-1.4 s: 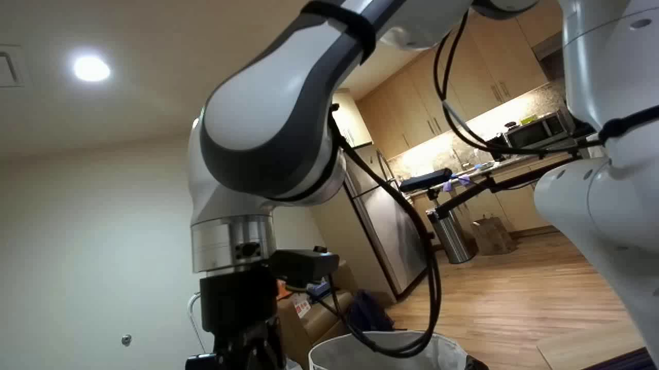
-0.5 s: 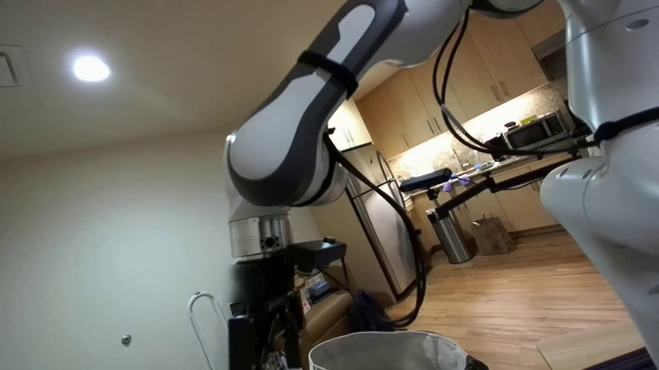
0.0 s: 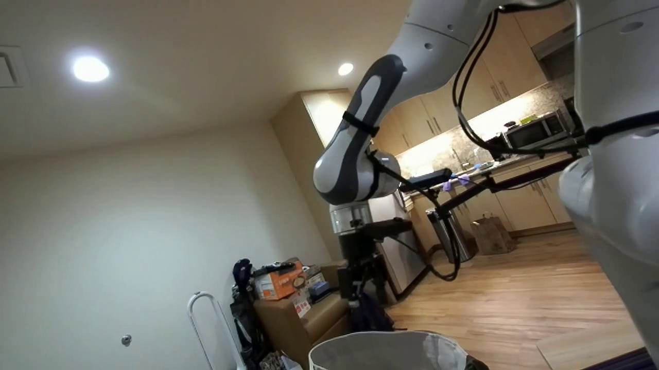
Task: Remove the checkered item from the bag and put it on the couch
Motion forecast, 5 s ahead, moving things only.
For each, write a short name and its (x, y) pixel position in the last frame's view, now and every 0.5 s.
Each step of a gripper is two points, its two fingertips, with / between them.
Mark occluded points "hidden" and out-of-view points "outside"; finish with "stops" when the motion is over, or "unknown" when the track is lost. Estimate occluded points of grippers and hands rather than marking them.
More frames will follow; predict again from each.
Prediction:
gripper: (382, 305)/(361, 320) (417, 289)/(395, 299) (411, 295)/(393, 310) (408, 304)/(392, 320) (394, 326)/(381, 345) (401, 362)/outside (402, 367)/outside outside outside outside outside

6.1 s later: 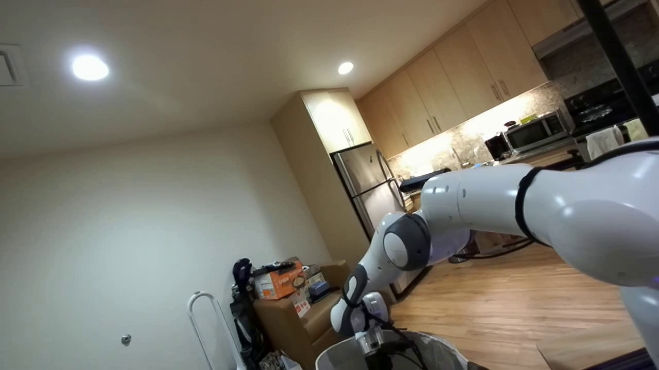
grey checkered cloth: hidden hidden hidden hidden (329, 354) (358, 361) hidden hidden (345, 353) (307, 336) (261, 334)
gripper: outside (357, 368)/outside outside outside (315, 346)/(312, 349) (336, 346)/(333, 349) outside outside (338, 341)/(335, 343) (285, 309)/(281, 311) (234, 293)/(230, 295)

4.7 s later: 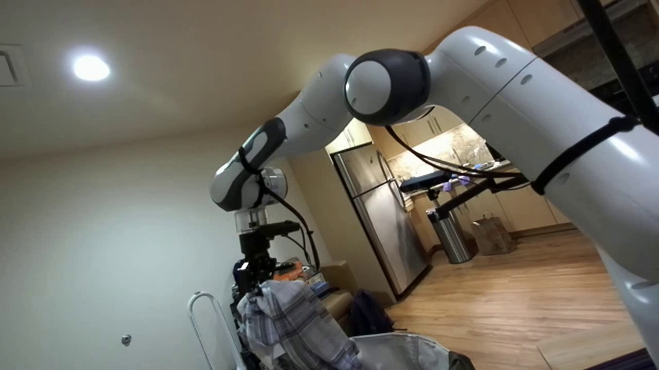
grey checkered cloth: (295, 331) (244, 335) hidden hidden hidden hidden hidden hidden hidden hidden hidden
gripper: (267, 300)/(263, 302) (217, 304)/(213, 306) outside outside outside outside outside outside outside outside outside

